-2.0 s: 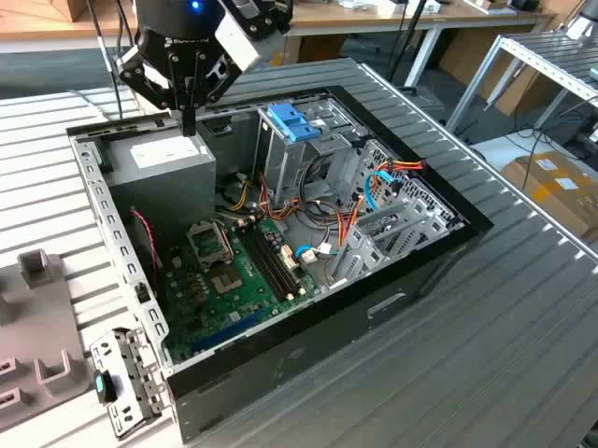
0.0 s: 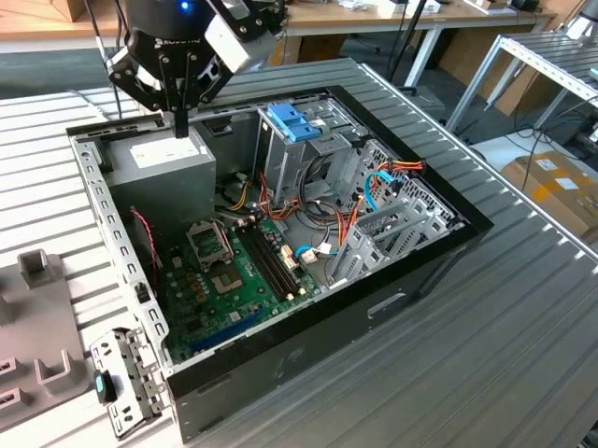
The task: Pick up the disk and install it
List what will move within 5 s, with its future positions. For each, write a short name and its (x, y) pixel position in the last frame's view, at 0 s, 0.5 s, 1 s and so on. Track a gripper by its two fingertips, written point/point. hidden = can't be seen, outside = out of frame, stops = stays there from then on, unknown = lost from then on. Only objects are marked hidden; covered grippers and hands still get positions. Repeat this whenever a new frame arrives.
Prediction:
gripper: (184, 137)/(183, 137) (178, 138)/(178, 138) (174, 139)/(174, 139) (169, 140)/(169, 140) (161, 141)/(160, 141) (156, 142)/(156, 142) (156, 142)/(155, 142) (155, 142)/(155, 142) (147, 144)/(147, 144) (136, 146)/(135, 147) (121, 150)/(121, 150)

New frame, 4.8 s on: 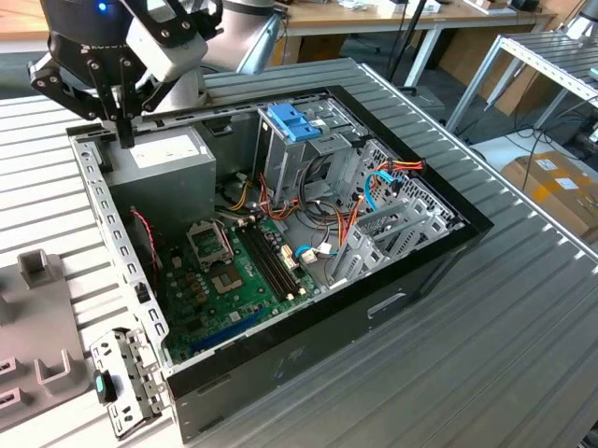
gripper: (129, 148)/(129, 148) (114, 151)/(114, 151) (103, 154)/(102, 154) (92, 156)/(91, 157) (87, 157)/(86, 158) (77, 160)/(77, 160) (63, 163)/(63, 163) (51, 166)/(51, 166) (38, 169)/(37, 169) (20, 173)/(19, 173) (7, 176)/(6, 176)

